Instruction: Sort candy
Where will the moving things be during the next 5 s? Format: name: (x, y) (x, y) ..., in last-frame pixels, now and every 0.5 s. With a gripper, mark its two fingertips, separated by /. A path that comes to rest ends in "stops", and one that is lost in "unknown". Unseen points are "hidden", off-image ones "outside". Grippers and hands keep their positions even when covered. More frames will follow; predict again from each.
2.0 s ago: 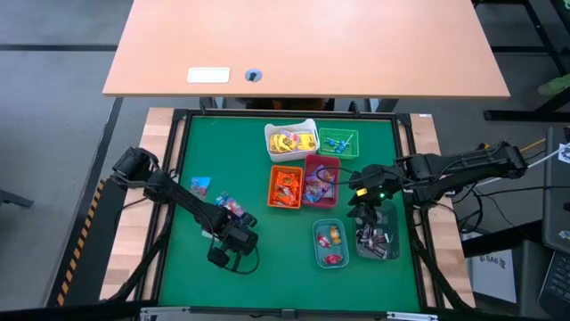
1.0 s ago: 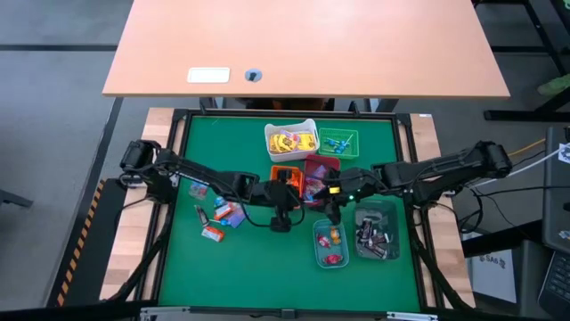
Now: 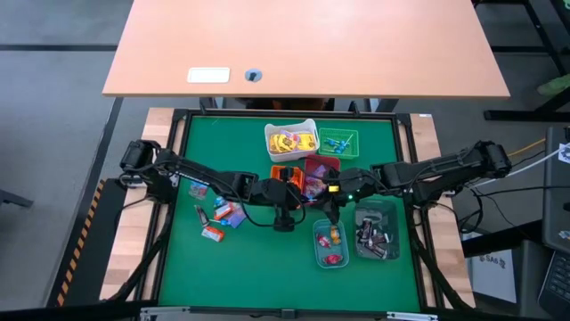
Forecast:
blue lollipop: hidden hidden (309, 197) (309, 197) (309, 197) (309, 197) (311, 190) (315, 176) (322, 160) (336, 143) (337, 144)
robot's left gripper: (309, 200)/(309, 200) (309, 201)/(309, 201) (309, 203)/(309, 203) (309, 203)/(309, 203) (309, 203)/(309, 203) (309, 203)/(309, 203) (309, 201)/(309, 205) (307, 184)/(309, 193) (307, 184)/(308, 194) (294, 185)/(294, 194) (248, 203)/(249, 211)
robot's right gripper: (310, 206)/(312, 201) (311, 204)/(311, 203) (311, 204)/(311, 203) (310, 205)/(311, 201) (310, 204)/(311, 200) (311, 202)/(311, 202) (311, 201)/(311, 201) (319, 188)/(319, 188) (330, 160)/(330, 160) (348, 142)/(349, 141) (345, 147)/(349, 142)

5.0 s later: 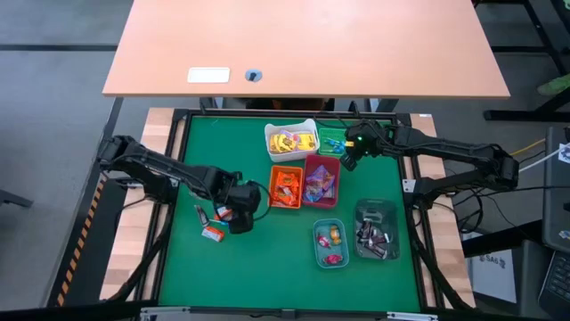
purple candy packet: hidden (234, 215) (234, 216) (233, 216) hidden hidden (316, 187) stops
orange and white candy bar: (223, 211) (223, 211) (223, 211) (224, 213) (241, 217) (246, 218) stops
robot's left gripper: (248, 203)/(249, 211) (244, 208)/(246, 217) (242, 212)/(242, 222) (242, 218)/(241, 222) (262, 223)/(262, 223) (299, 221)/(299, 221) (328, 192)/(328, 192) (327, 179)/(328, 186) (290, 175)/(290, 182) (253, 194)/(254, 200) (241, 210)/(243, 217)
robot's right gripper: (345, 147)/(349, 142) (342, 152)/(347, 146) (342, 154)/(346, 147) (341, 156)/(345, 149) (338, 163)/(341, 157) stops

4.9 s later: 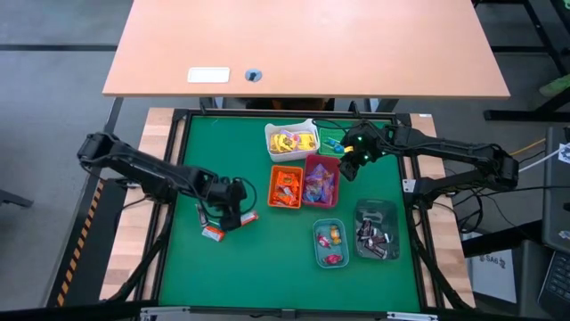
orange and white candy bar: (247, 218) (247, 218) (247, 218) (249, 217) (262, 209) (281, 195) stops
robot's left gripper: (239, 209)/(241, 215) (245, 211)/(247, 221) (244, 215)/(246, 226) (245, 216)/(246, 222) (258, 220)/(258, 224) (277, 198)/(278, 202) (279, 181)/(281, 188) (270, 182)/(273, 191) (217, 188)/(224, 195) (216, 191)/(222, 197) (217, 199)/(223, 205)
robot's right gripper: (337, 166)/(340, 160) (337, 166)/(340, 160) (337, 166)/(340, 160) (335, 177)/(338, 171) (335, 197)/(336, 189) stops

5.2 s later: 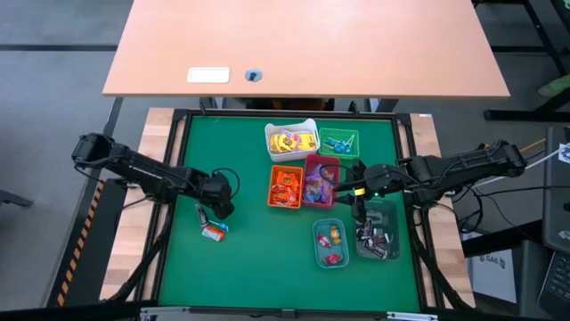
round blue wrapped candy: hidden hidden (260, 208) (299, 213) (327, 224) (335, 241) (336, 249) stops
blue lollipop: (219, 226) (219, 226) (219, 226) (219, 226) (219, 226) (219, 226) (219, 226) (219, 226) (220, 225) (222, 224) (228, 217)
robot's left gripper: (219, 200)/(225, 206) (224, 203)/(228, 206) (261, 210)/(263, 213) (297, 201)/(297, 206) (331, 222)/(331, 228) (334, 227)/(334, 239) (311, 214)/(310, 227) (241, 198)/(244, 209) (200, 227)/(208, 233) (192, 216)/(203, 217) (198, 215)/(209, 215)

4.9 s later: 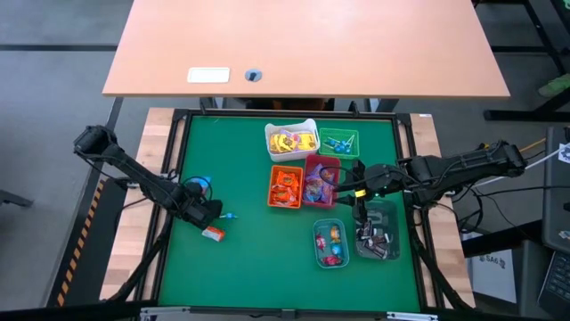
robot's left gripper: (198, 214)/(209, 214) (202, 217)/(213, 217) (202, 215)/(213, 214) (208, 214)/(212, 214) (228, 213)/(231, 214) (257, 204)/(259, 206) (262, 195)/(263, 198) (263, 196)/(264, 199) stops
robot's right gripper: (333, 201)/(333, 192) (333, 201)/(333, 192) (333, 201)/(333, 192) (333, 201)/(333, 192) (327, 199)/(327, 190) (291, 199)/(291, 189) (274, 195)/(275, 186) (269, 193)/(271, 184) (268, 194)/(268, 185) (259, 199)/(259, 190) (259, 199)/(259, 197)

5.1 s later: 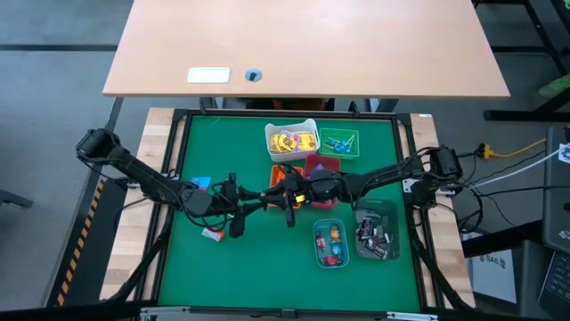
dark brown chocolate bar: (265, 201) hidden hidden hidden hidden (370, 236) (368, 228) (367, 226) stops
blue lollipop: hidden hidden hidden hidden (236, 219) (236, 219) (236, 219) (249, 214) (262, 210) (267, 195) (272, 183)
robot's left gripper: (265, 197)/(266, 203) (265, 199)/(266, 210) (265, 200)/(266, 211) (264, 205)/(264, 216) (242, 213)/(242, 223) (229, 208)/(228, 218) (225, 211)/(225, 218) (227, 217)/(227, 217) (253, 217)/(253, 217) (269, 194)/(269, 194) (269, 191)/(269, 191)
robot's right gripper: (259, 199)/(259, 197) (286, 209)/(285, 205) (357, 234)/(357, 231) (370, 235)/(371, 232) (368, 234)/(371, 223) (361, 232)/(364, 222) (351, 235)/(353, 225) (333, 237)/(333, 227) (313, 206)/(316, 196) (291, 201)/(293, 188) (271, 192)/(273, 180)

